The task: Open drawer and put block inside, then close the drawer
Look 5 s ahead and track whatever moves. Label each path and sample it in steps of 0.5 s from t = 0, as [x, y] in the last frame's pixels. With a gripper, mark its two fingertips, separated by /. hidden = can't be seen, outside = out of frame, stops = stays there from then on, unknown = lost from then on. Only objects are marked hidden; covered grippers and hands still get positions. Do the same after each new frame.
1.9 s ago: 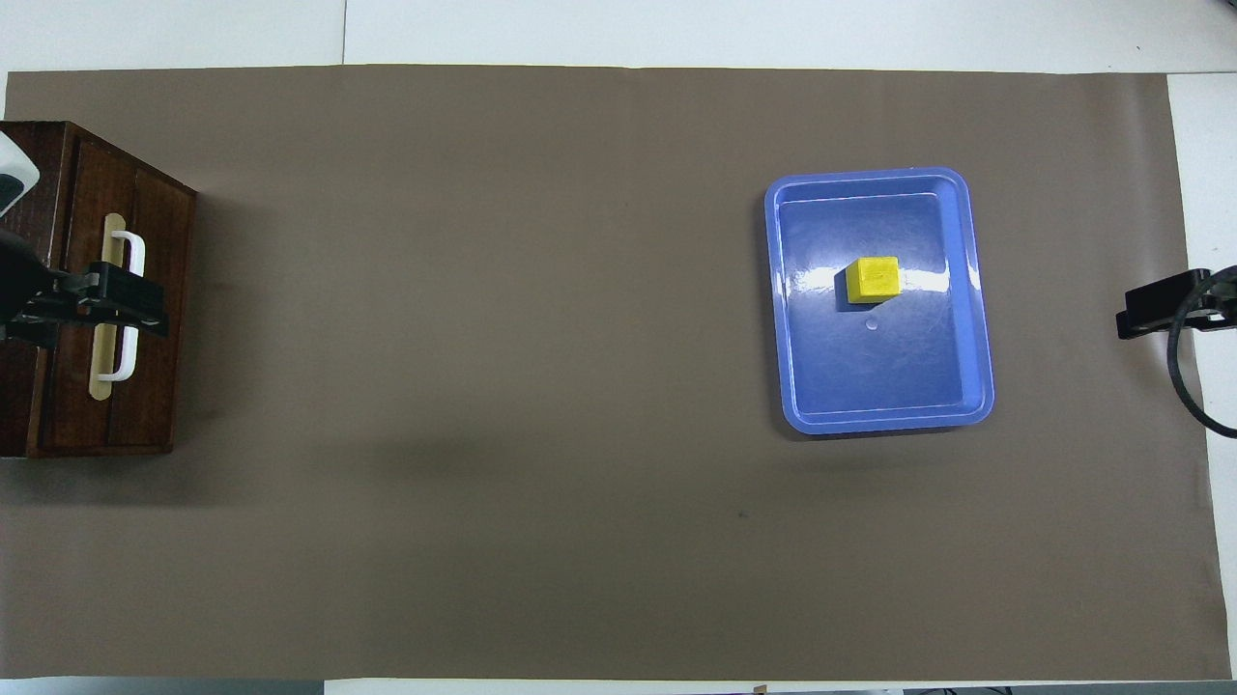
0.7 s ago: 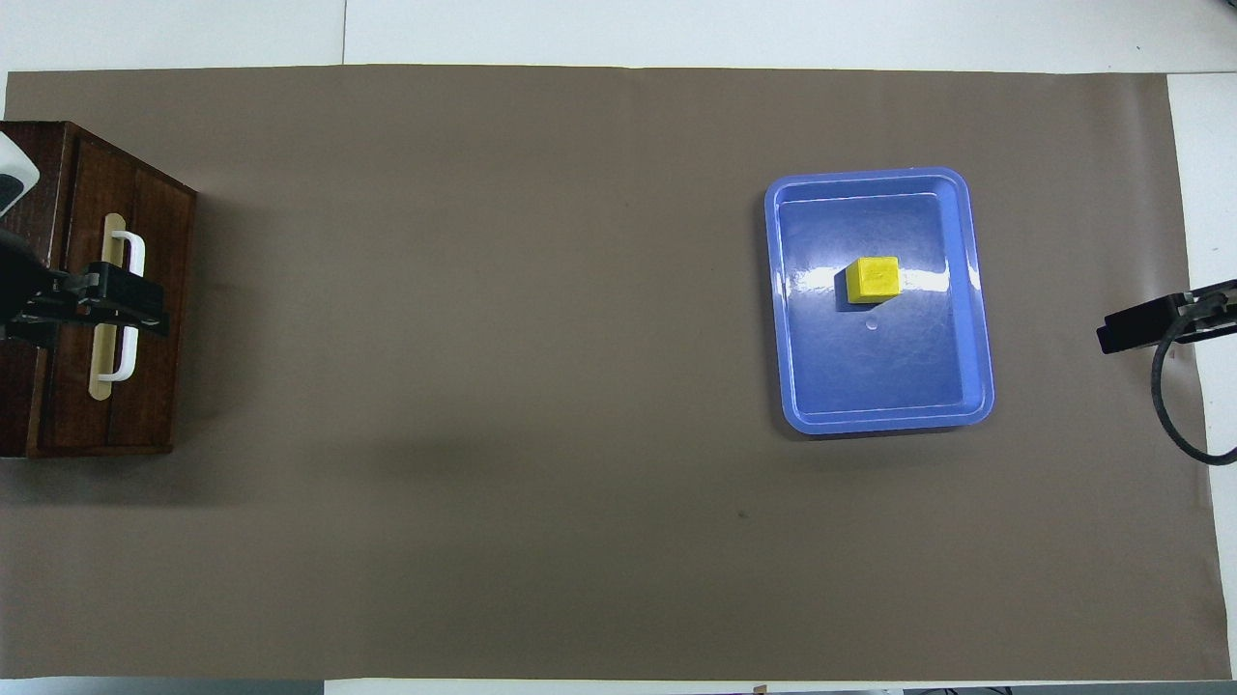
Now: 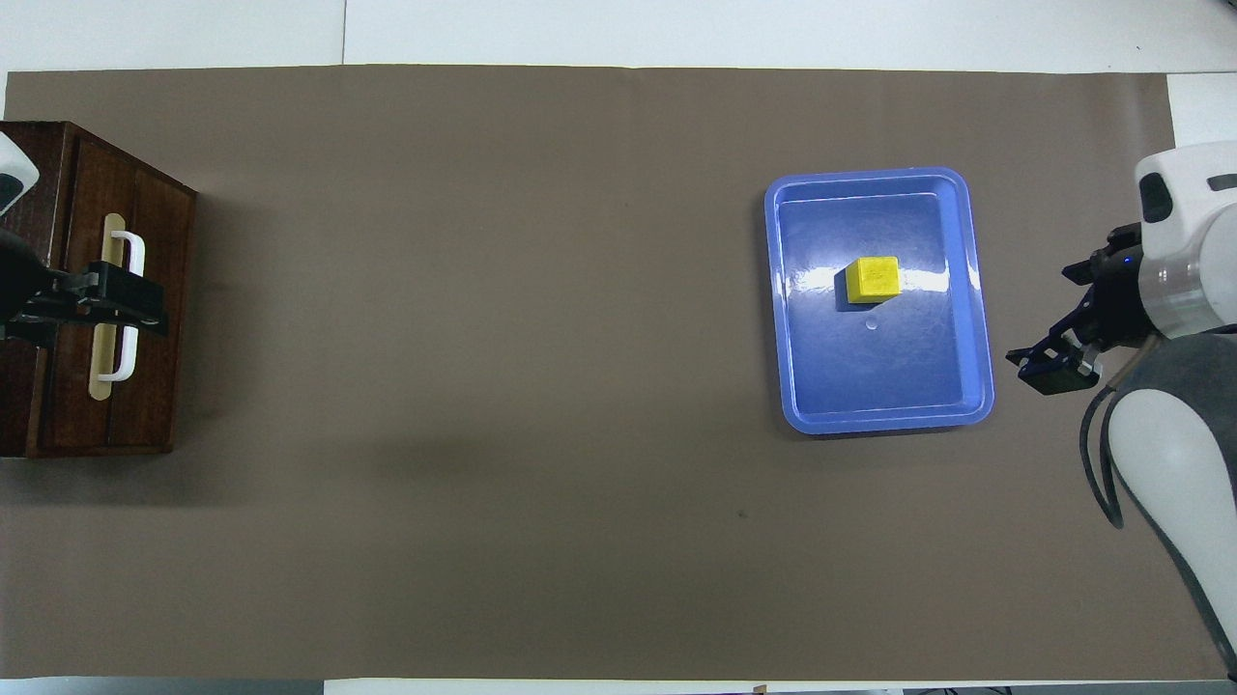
yellow block: [874, 280] [874, 280] [874, 280] [874, 280] [874, 280] [874, 280] [871, 283] [867, 287] [853, 276] [751, 277] [630, 303]
wooden drawer with white handle: [93, 301] [93, 301] [93, 301] [93, 301] [93, 301] [93, 301] [95, 301] [100, 301] [137, 295] [148, 292] [149, 291]
robot's left gripper: [156, 325]/[49, 336] [156, 325]/[49, 336] [156, 325]/[50, 336] [163, 300]/[58, 309] [216, 289]/[114, 276] [217, 288]/[125, 279] [205, 293]/[115, 287] [227, 290]/[140, 289] [320, 282]/[237, 286] [354, 282]/[272, 288] [336, 229]/[261, 277]
robot's right gripper: [1068, 278]/[1017, 356] [965, 270]/[960, 349] [924, 242]/[926, 317] [890, 254]/[897, 323] [888, 257]/[898, 325] [885, 254]/[895, 322] [882, 253]/[891, 320] [875, 266]/[880, 305] [866, 254]/[872, 295] [769, 246]/[775, 292] [635, 280]/[635, 329]

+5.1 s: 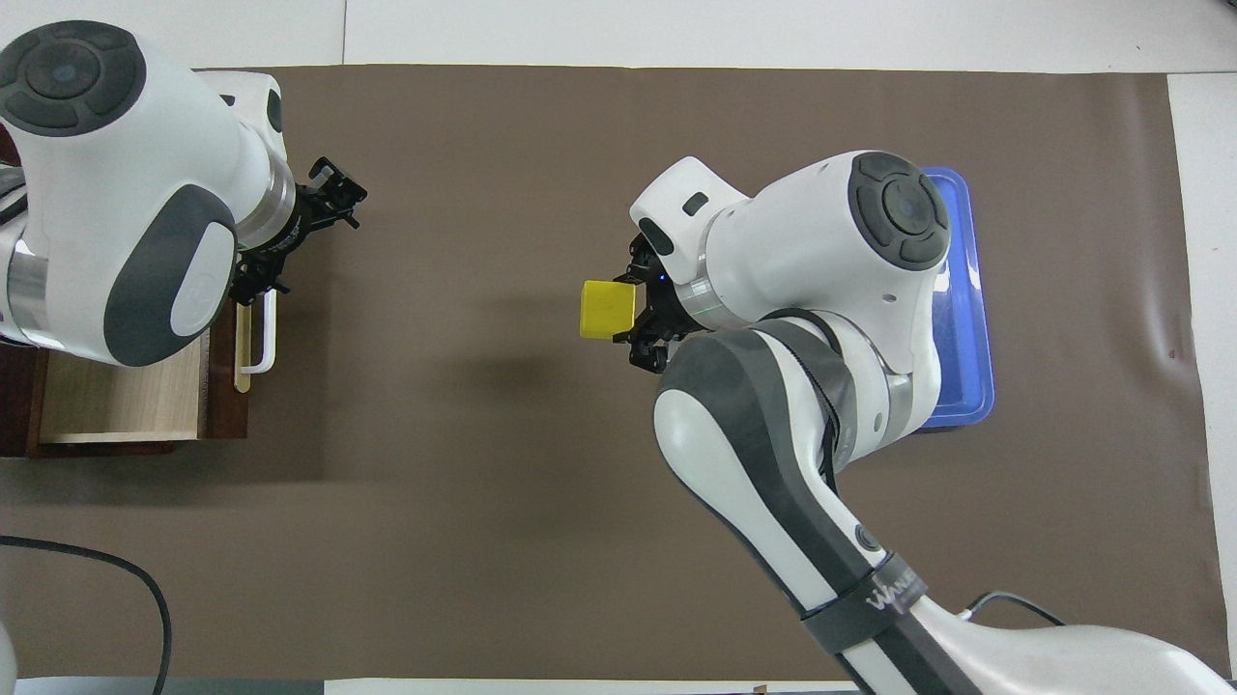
yellow block: [609, 309] [535, 334] [528, 343] [529, 344] [530, 344] [529, 344] [512, 339] [366, 300] [164, 283] [163, 298] [161, 312]
robot's left gripper: [344, 222]/[279, 281] [415, 228]/[396, 309] [458, 252]/[439, 337] [485, 294]/[472, 379] [513, 296]/[500, 381] [510, 318]/[504, 367] [507, 317]/[502, 366] [352, 274]/[348, 326] [127, 259]/[124, 312] [110, 270]/[107, 320] [137, 287]/[135, 333]
robot's right gripper: [621, 285]/[622, 334] [549, 311]/[547, 361] [542, 321]/[543, 370] [545, 319]/[545, 369] [546, 318]/[546, 368] [546, 320]/[547, 370] [548, 303]/[549, 383] [571, 285]/[567, 372] [696, 238]/[670, 322] [894, 206]/[838, 280] [1118, 277]/[1023, 319]

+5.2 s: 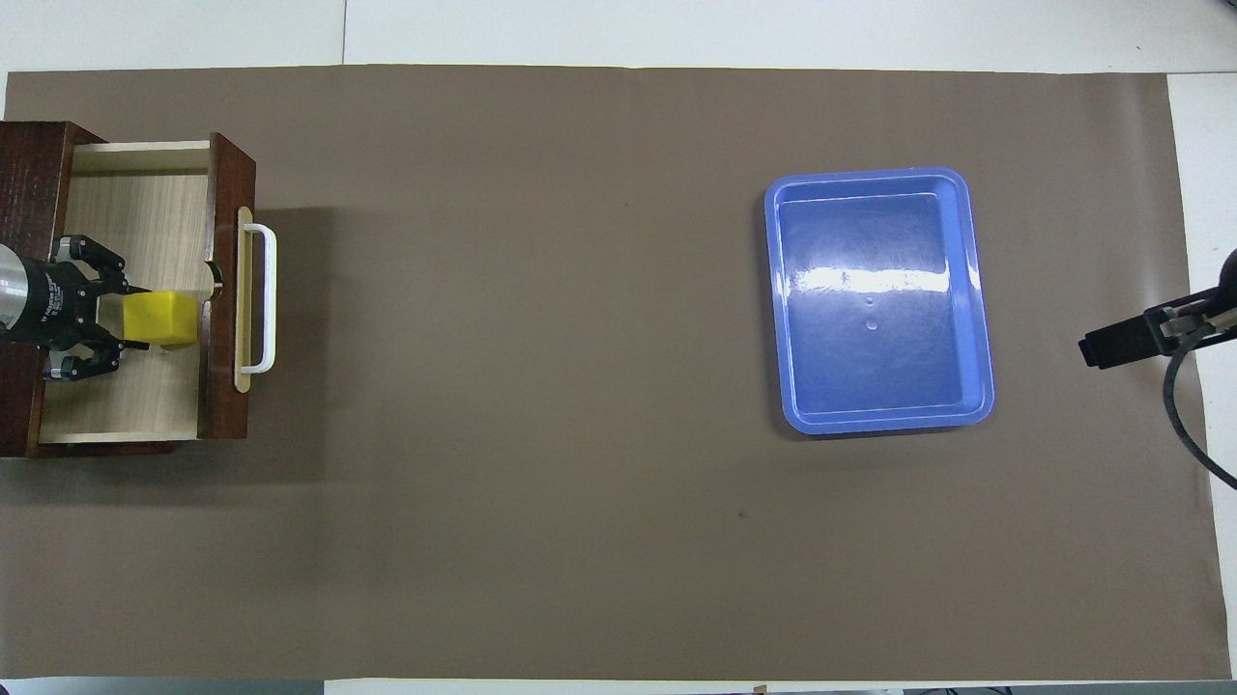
yellow block: [160, 319] [164, 319] [168, 320] [119, 324] hidden hidden hidden hidden hidden hidden hidden
wooden drawer with white handle: [149, 291] [149, 291] [149, 291] [129, 299] [93, 301] stops
robot's left gripper: [137, 295]/[135, 341] [114, 253]/[111, 335] [281, 240]/[266, 320] [218, 255]/[205, 332] [95, 258]/[84, 337] [71, 228]/[34, 310] [138, 280]/[48, 333] [145, 308]/[40, 335] [152, 324]/[49, 332] [144, 324]/[40, 333] [141, 321]/[37, 330]
robot's right gripper: [1191, 318]/[1087, 350] [1232, 336]/[1120, 346] [1232, 331]/[1123, 338] stops

